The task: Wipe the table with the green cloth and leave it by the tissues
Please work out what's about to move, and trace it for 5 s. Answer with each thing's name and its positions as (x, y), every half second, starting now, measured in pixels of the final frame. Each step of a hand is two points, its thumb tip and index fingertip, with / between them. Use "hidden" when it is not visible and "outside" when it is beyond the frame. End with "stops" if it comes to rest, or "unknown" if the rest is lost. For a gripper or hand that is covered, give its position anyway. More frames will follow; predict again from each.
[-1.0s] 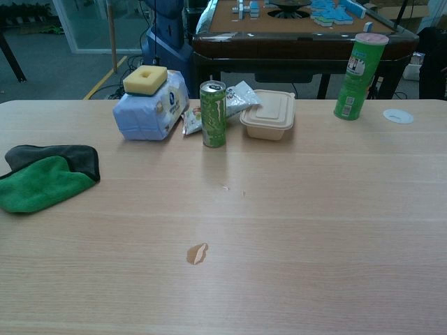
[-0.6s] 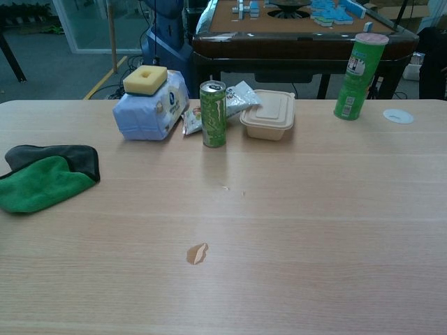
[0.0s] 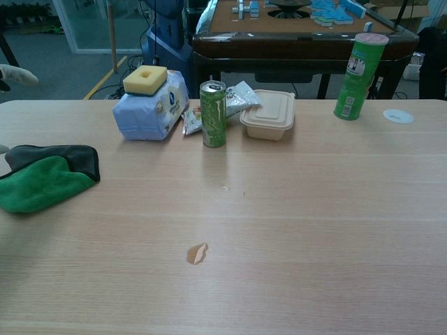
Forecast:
green and grey cloth: (47, 176) (47, 176) (47, 176) (47, 176) (47, 176) (46, 178) (50, 184) (75, 181) (135, 204) (193, 252) (196, 253)
five-fingered robot hand: (8, 149)/(37, 82) (45, 160)/(70, 105) (50, 165)/(70, 119) (52, 174)/(68, 135) (51, 178)/(66, 143) (50, 181)/(60, 158) (63, 184)/(68, 165) (89, 181)/(88, 160) (143, 202)/(145, 174) (198, 254)/(201, 225) (203, 252)/(208, 227)

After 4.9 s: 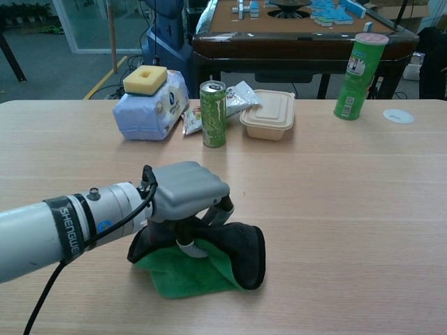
green and grey cloth: (199, 257) (184, 239) (164, 219) (180, 250) (175, 249) (154, 224) (164, 228) (149, 188) (134, 164) stops
five-fingered robot hand: (206, 255)/(211, 229) (191, 239)/(198, 217) (172, 219)/(180, 200) (184, 257)/(196, 235) (178, 257)/(191, 235) (160, 226)/(171, 206) (169, 230)/(179, 208) (159, 189)/(162, 166) (140, 159)/(157, 117) (121, 150)/(145, 91) (70, 138)/(90, 69)

